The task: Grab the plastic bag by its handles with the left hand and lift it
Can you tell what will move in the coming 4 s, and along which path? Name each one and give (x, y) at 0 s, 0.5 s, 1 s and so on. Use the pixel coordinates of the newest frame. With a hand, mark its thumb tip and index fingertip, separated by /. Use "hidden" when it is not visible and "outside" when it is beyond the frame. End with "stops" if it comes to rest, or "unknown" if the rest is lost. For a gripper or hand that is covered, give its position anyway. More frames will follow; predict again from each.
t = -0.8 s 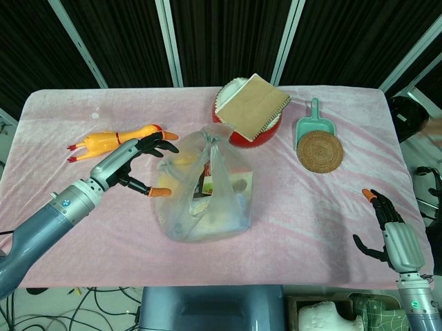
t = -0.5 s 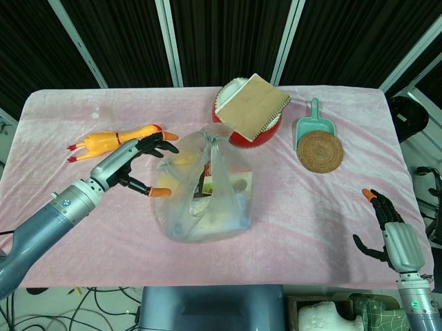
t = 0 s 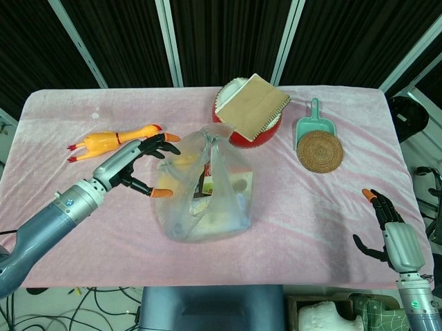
translucent plastic bag with groceries: (204, 188) (204, 188) (204, 188) (206, 187) (209, 186) (223, 186) (238, 185) (234, 186) (227, 190)
left robot hand: (172, 193)/(180, 139) (182, 192)/(190, 140) (206, 195)/(213, 142) (227, 196)/(235, 145) (250, 197)/(255, 146) (268, 195)/(266, 140) (267, 176)/(254, 133) (258, 150)/(238, 128) (268, 151)/(245, 128)

